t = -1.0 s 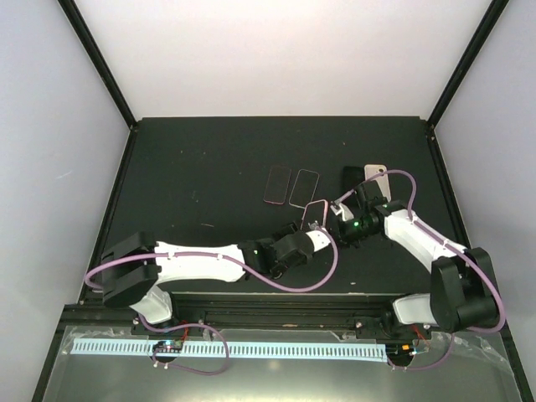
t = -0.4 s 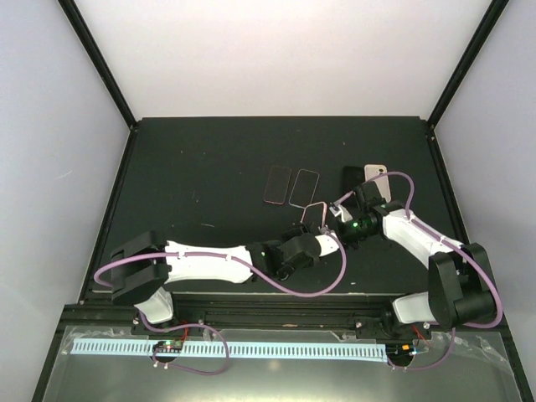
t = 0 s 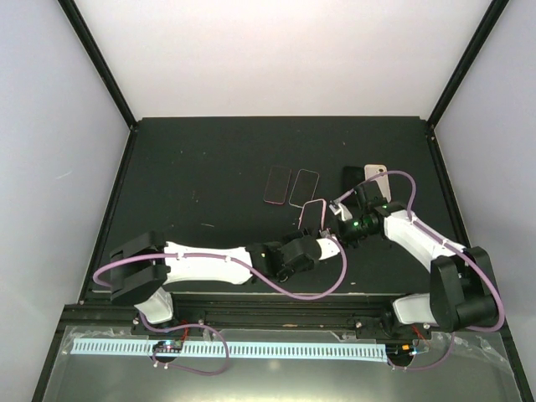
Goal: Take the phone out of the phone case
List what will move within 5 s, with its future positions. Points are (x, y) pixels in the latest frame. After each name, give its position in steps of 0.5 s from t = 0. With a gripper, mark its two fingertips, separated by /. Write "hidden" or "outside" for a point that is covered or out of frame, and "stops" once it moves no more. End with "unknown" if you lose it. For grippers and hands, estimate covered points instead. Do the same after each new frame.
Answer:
pink phone case: (312, 218) (311, 215) (313, 213) (322, 206) (333, 199) (332, 194) (328, 196) (328, 194) stops
black phone: (312, 218) (311, 215) (313, 213) (316, 207) (306, 202) (276, 203) (234, 193) (239, 198) (244, 198) stops
left gripper: (305, 228)/(314, 232) (304, 229)/(312, 231) (305, 229)/(313, 229) (304, 219)/(312, 222) (293, 214)/(300, 216) (265, 214)/(271, 217) (226, 206)/(233, 208) (236, 209)/(241, 213) (242, 208)/(247, 214) (244, 205)/(249, 214) (237, 199)/(253, 215)
right gripper: (323, 224)/(326, 232) (321, 225)/(324, 231) (321, 223)/(323, 229) (331, 220)/(333, 226) (337, 219)/(339, 224) (338, 213)/(342, 219) (336, 214)/(339, 220) (336, 213)/(340, 218) stops

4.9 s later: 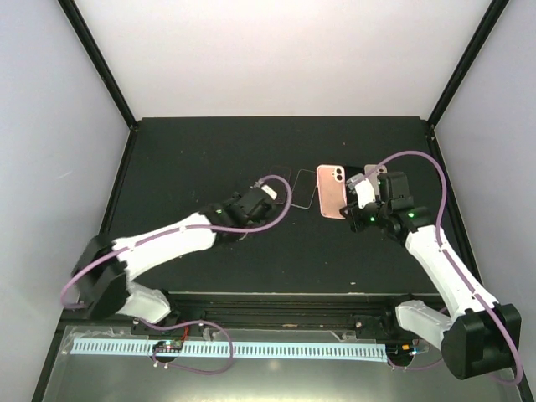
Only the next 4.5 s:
pink phone case: (332, 192) (329, 198) (366, 215) (382, 228) stops
left gripper: (238, 196)/(253, 213) (234, 216)/(252, 229) (228, 215)/(244, 230) (229, 215)/(244, 230) (228, 214)/(244, 229) (232, 212)/(249, 226) (220, 208)/(236, 217) (207, 203)/(222, 207) (196, 199)/(210, 199) (198, 199)/(211, 199)
right gripper: (340, 210)/(343, 216) (339, 214)/(343, 219) (376, 226)/(378, 232) (392, 238)/(393, 243) (398, 226)/(396, 236) (385, 207)/(391, 218) (386, 195)/(389, 211) (387, 184)/(387, 204) (389, 173)/(384, 198) (389, 173)/(384, 198)

